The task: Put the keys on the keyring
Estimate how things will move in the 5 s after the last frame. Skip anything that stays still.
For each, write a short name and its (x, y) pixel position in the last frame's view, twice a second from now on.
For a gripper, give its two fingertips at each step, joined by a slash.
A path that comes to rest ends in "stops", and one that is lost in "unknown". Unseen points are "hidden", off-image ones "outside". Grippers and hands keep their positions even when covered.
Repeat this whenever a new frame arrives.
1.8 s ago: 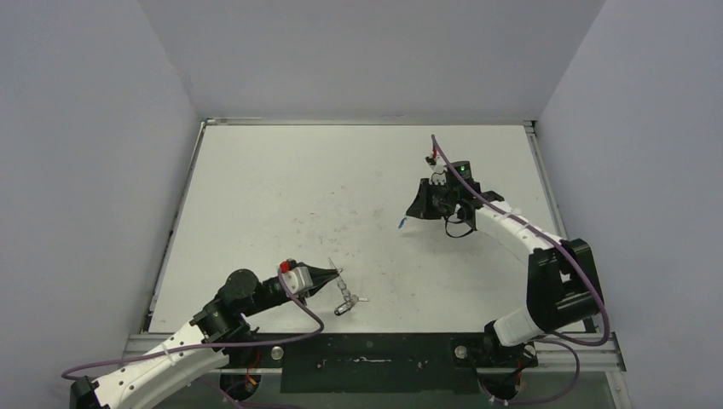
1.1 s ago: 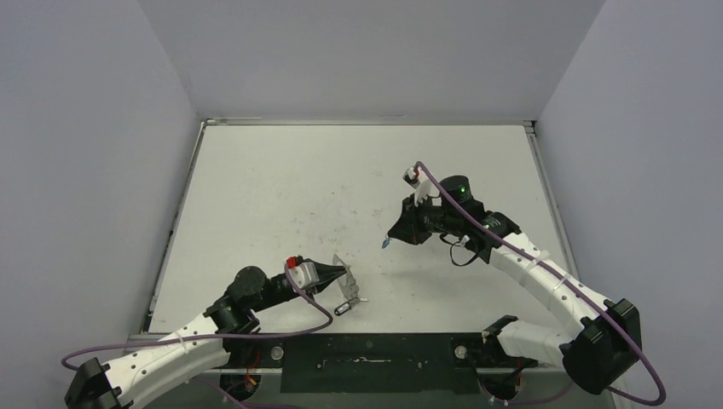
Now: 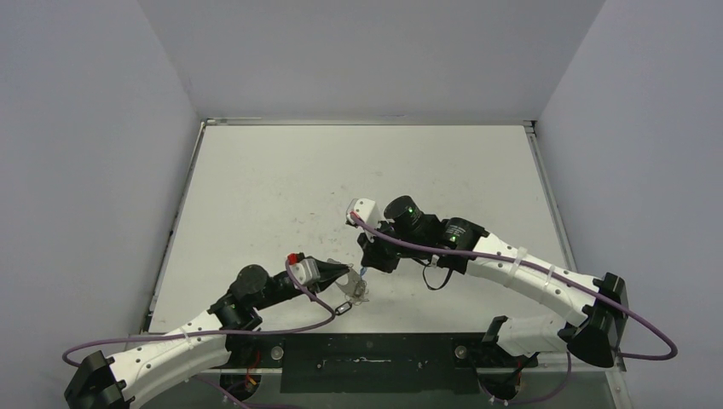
robot's right gripper: (362, 263)/(363, 260) (362, 264)/(363, 261) (355, 266)/(356, 263) (349, 269)/(350, 267) (347, 262)/(348, 260) (348, 259)/(349, 256) (349, 258)/(350, 255) (350, 261)/(351, 258) stops

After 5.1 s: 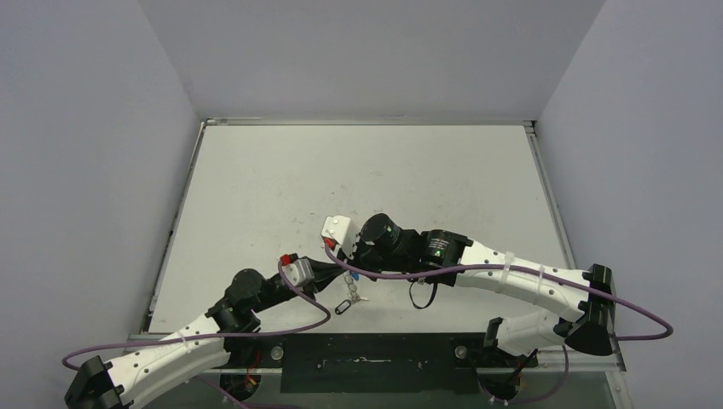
metal keyring plate: (348, 277) (348, 277) (348, 277) (344, 276) (338, 275) stops
key with blue tag: (354, 273) (351, 273) (350, 273) (356, 276) (367, 281) stops
robot's left gripper: (345, 264)/(346, 267) (345, 264)/(346, 267) (345, 264)/(346, 267) (344, 265)/(345, 267) (341, 266)/(342, 269) (329, 265)/(331, 268) stops
robot's right gripper: (347, 265)/(348, 262) (347, 264)/(348, 261) (344, 263)/(345, 260) (343, 262)/(343, 259) (357, 256)/(359, 250) (378, 267)/(394, 256) (372, 285)/(389, 280) (366, 268)/(368, 267) (367, 265)/(370, 263) (366, 269)/(374, 264) (362, 271)/(369, 265)

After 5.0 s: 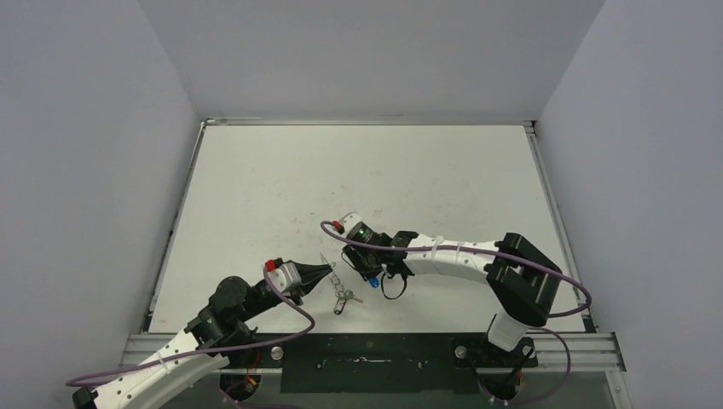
key with blue tag: (372, 279) (373, 278) (374, 277) hidden hidden hidden (357, 278) (352, 278) (347, 277) stops
robot's right gripper: (362, 270)/(369, 265) (365, 271)/(368, 268) (362, 273)/(370, 265) (367, 269)/(369, 268) (369, 260)/(371, 258) (361, 264)/(363, 262) (355, 273)/(356, 271) (344, 273)/(344, 270) (343, 267)/(344, 264) stops

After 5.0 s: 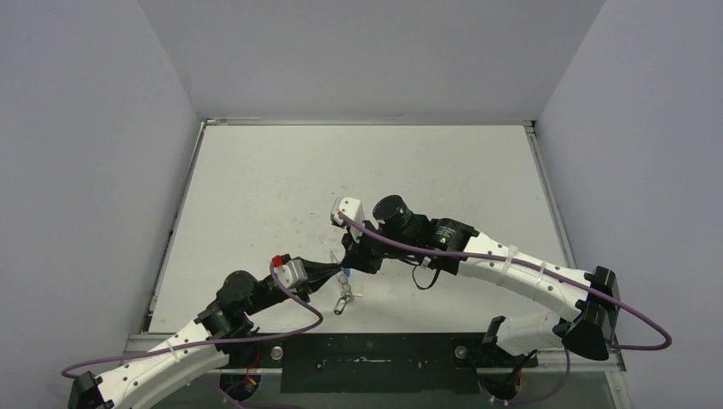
metal keyring plate: (340, 275) (340, 273) (340, 274) (338, 276) (340, 279) (340, 279) (341, 280) (341, 280) (348, 280) (350, 288) (349, 290)
key with blue tag: (346, 272) (346, 270) (344, 272) (342, 276) (345, 282) (348, 289) (349, 288) (351, 287) (359, 283) stops
robot's right gripper: (342, 264)/(343, 261) (343, 261)/(344, 258) (347, 268)/(361, 242) (352, 279)/(356, 244) (344, 277)/(343, 260) (343, 277)/(342, 259) (341, 280)/(339, 268) (341, 276)/(341, 273) (351, 274)/(351, 271) (350, 280)/(350, 277) (349, 280)/(349, 277)

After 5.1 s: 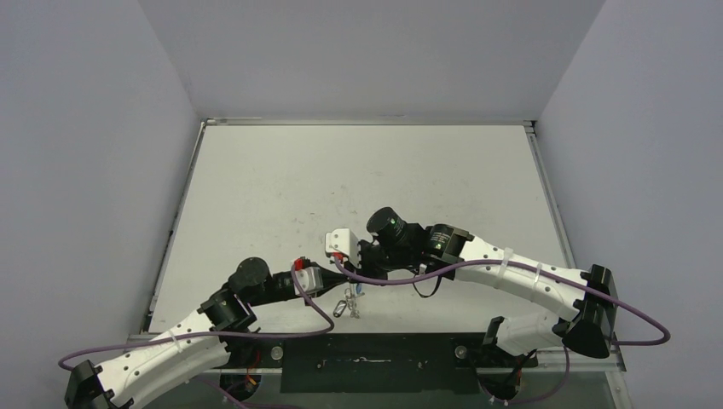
key with black tag: (343, 307) (344, 307) (345, 306) (344, 307) (346, 306) (360, 301) stops
robot's left gripper: (348, 276)/(349, 279) (345, 275)/(346, 278) (345, 273)/(346, 276) (345, 274)/(346, 277) (345, 273)/(346, 278) (338, 262)/(342, 274) (340, 266)/(343, 278) stops
robot's right gripper: (349, 281)/(349, 277) (354, 277)/(356, 250) (352, 277)/(351, 263) (348, 279)/(347, 267) (350, 277)/(349, 274) (350, 273)/(350, 270) (349, 277)/(350, 273) (349, 277)/(349, 274) (349, 278)/(350, 271) (355, 269)/(357, 251) (352, 277)/(351, 263)

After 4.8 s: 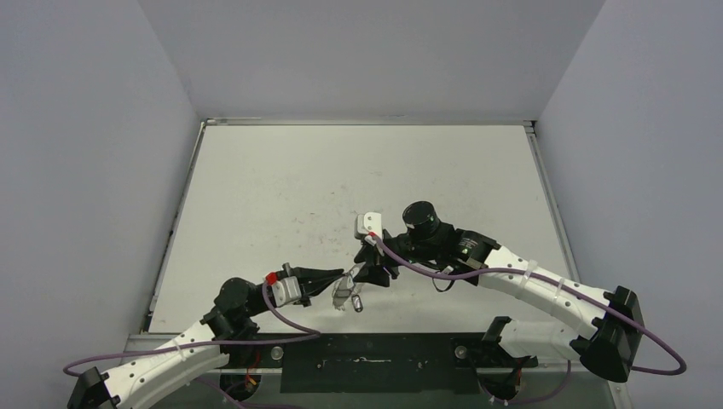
key with blue tag: (352, 285) (351, 285) (351, 280) (346, 277) (342, 272) (347, 278) (348, 279) (349, 280) (350, 283) (352, 283) (356, 281)

